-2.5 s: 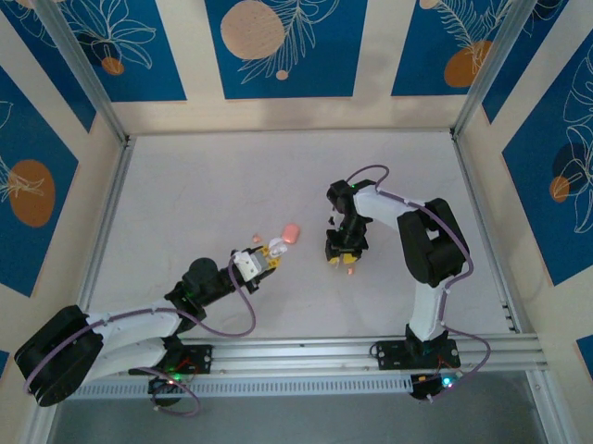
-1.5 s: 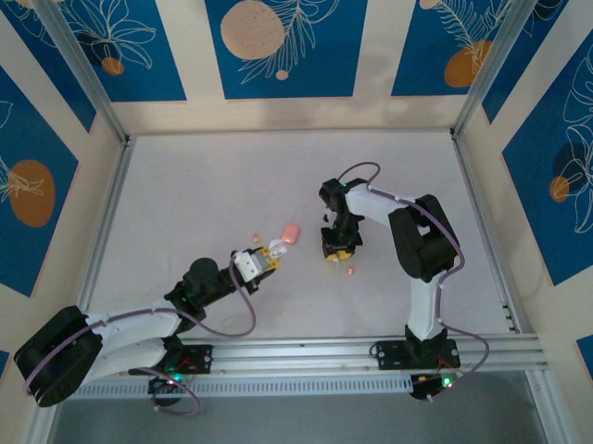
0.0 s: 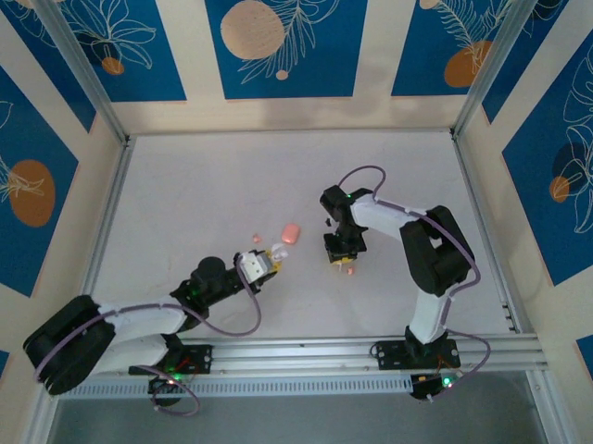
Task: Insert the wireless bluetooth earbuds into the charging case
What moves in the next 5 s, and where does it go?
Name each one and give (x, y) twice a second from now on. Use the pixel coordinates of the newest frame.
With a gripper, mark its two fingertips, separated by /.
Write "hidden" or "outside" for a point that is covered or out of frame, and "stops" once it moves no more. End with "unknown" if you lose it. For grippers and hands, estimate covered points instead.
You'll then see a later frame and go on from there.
white charging case: (279, 252) (289, 252) (297, 251) (299, 249) (299, 246) stops
white earbud: (340, 266) hidden hidden hidden hidden hidden hidden hidden (304, 242) stops
robot's left gripper: (277, 257)/(279, 261) (288, 261)/(290, 265) (297, 257)/(299, 261) (300, 254)/(303, 258) (301, 253)/(303, 257) (301, 249)/(303, 253) stops
robot's right gripper: (336, 261)/(342, 260) (329, 251)/(334, 250) (318, 241)/(322, 240) (307, 238)/(311, 237) (304, 239)/(308, 237) (302, 240)/(307, 238) (301, 240)/(308, 237) (300, 240)/(309, 237) (322, 222)/(331, 219) (319, 230)/(324, 224) (302, 236)/(303, 229)

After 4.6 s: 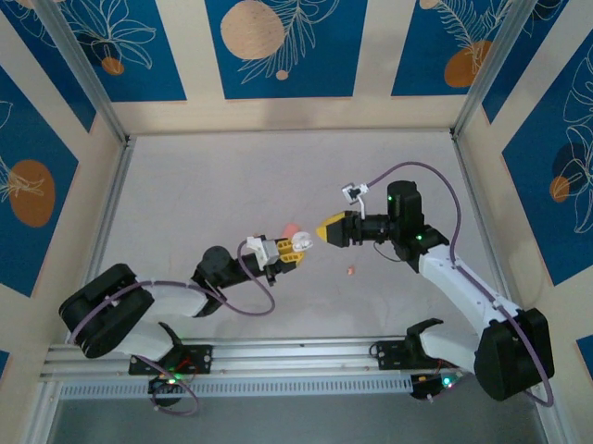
white charging case: (302, 241) (300, 242) (298, 243) (298, 244) (302, 249) (302, 250) (303, 251) (304, 247) (310, 235) (320, 227) (329, 227)
robot's left gripper: (302, 247)/(304, 252) (302, 247)/(303, 253) (298, 243)/(300, 248) (298, 245)/(300, 251) (303, 250)/(304, 255) (302, 251)/(303, 257) (304, 252)/(305, 257) (299, 246)/(302, 259) (275, 221)/(292, 246) (257, 218)/(279, 237) (262, 209)/(286, 227)
robot's right gripper: (317, 231)/(321, 225) (301, 237)/(302, 230) (304, 241)/(303, 234) (313, 235)/(315, 221) (321, 251)/(318, 229) (310, 257)/(305, 239) (308, 256)/(305, 245) (307, 252)/(306, 247) (311, 229)/(311, 226) (326, 220)/(328, 220) (333, 215)/(336, 216)

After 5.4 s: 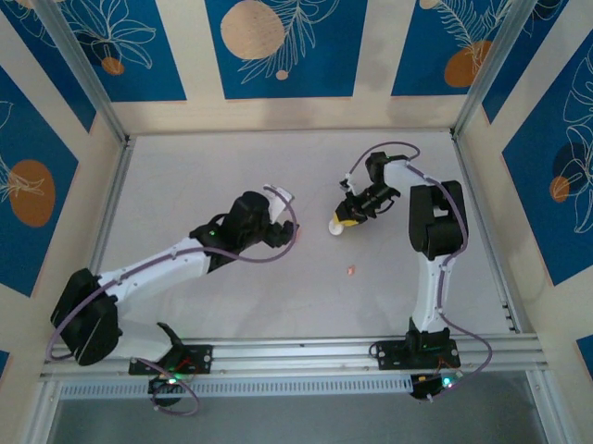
white charging case: (336, 227) (346, 225) (354, 220) (361, 219) (364, 219) (364, 219) (364, 219) (364, 219) hidden hidden hidden
pink charging case: (291, 233) (291, 233) (291, 233) (291, 233) (291, 233) (288, 234) (284, 236) (285, 238) (296, 241) (306, 245) (310, 246)
robot's left gripper: (271, 206)/(292, 221) (281, 218)/(300, 227) (284, 218)/(302, 224) (282, 222)/(299, 227) (283, 227)/(300, 233) (282, 227)/(299, 233) (283, 230)/(294, 235) (282, 232)/(290, 240) (296, 240)/(299, 252) (305, 241)/(306, 254) (307, 239)/(308, 253)
robot's right gripper: (336, 223)/(339, 224) (346, 223)/(350, 224) (353, 211)/(359, 212) (357, 208)/(366, 209) (354, 197)/(364, 198) (348, 199)/(358, 199) (351, 200)/(360, 200) (352, 204)/(359, 206) (343, 212)/(346, 216) (321, 234)/(324, 238) (312, 242)/(315, 246)

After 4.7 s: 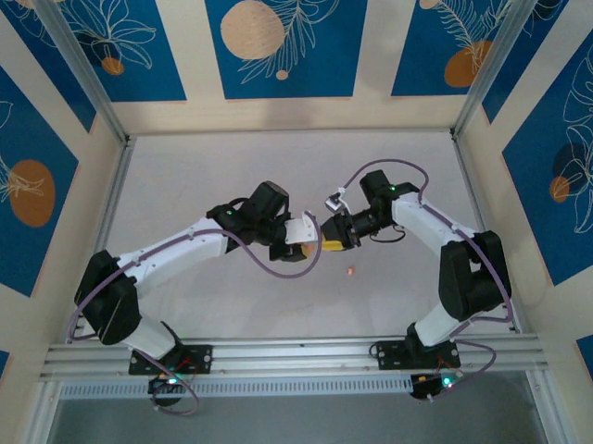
pink charging case: (310, 246) (310, 246) (312, 246) (314, 237) (320, 221) (327, 213) (322, 221) (317, 220) (312, 220) (307, 220) (302, 222)
robot's left gripper: (307, 239)/(308, 253) (307, 240)/(308, 253) (311, 237)/(312, 251) (308, 227)/(312, 253) (291, 208)/(299, 230) (302, 210)/(305, 231) (306, 219)/(306, 237) (308, 220)/(307, 237) (308, 222)/(308, 232) (298, 220)/(299, 226) (292, 227)/(293, 232)
robot's right gripper: (315, 241)/(318, 245) (311, 242)/(314, 246) (310, 243)/(313, 247) (315, 240)/(316, 241) (331, 220)/(331, 219) (333, 221)/(333, 217) (328, 227)/(327, 222) (322, 227)/(321, 222) (319, 229)/(318, 224) (323, 225)/(322, 211) (309, 232)/(309, 213)

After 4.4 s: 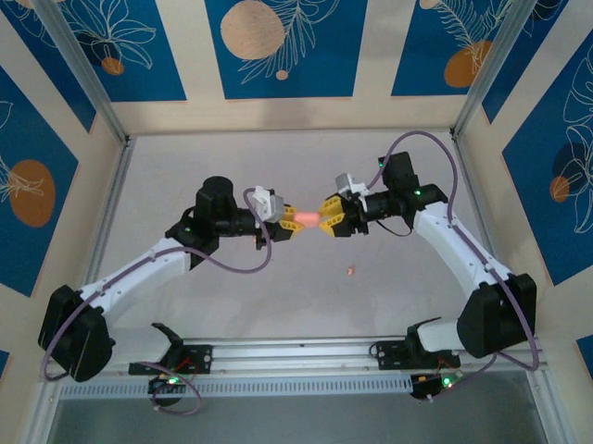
robot's left gripper: (302, 220)/(303, 226) (292, 227)/(293, 233) (293, 227)/(294, 233) (293, 225)/(294, 232) (296, 221)/(298, 236) (298, 227)/(299, 235) (299, 224)/(300, 236) (299, 226)/(300, 233) (298, 224)/(299, 230) (300, 225)/(300, 231) (297, 232)/(299, 237)
robot's right gripper: (320, 226)/(318, 215) (313, 231)/(313, 212) (300, 232)/(299, 216) (299, 229)/(299, 221) (302, 230)/(301, 223) (302, 229)/(301, 222) (303, 228)/(302, 222) (303, 229)/(302, 219) (306, 221)/(305, 208) (310, 213)/(310, 199) (323, 208)/(326, 197)

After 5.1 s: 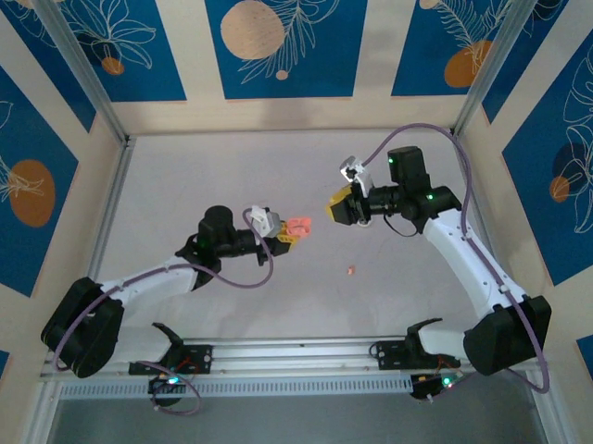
robot's right gripper: (326, 209)/(331, 202) (347, 251)/(356, 254) (337, 251)/(347, 254) (340, 259)/(351, 261) (344, 265)/(357, 267) (338, 257)/(350, 258) (341, 265)/(353, 266) (341, 276)/(354, 277) (345, 278)/(358, 278) (346, 270)/(356, 269) (345, 277)/(355, 276)

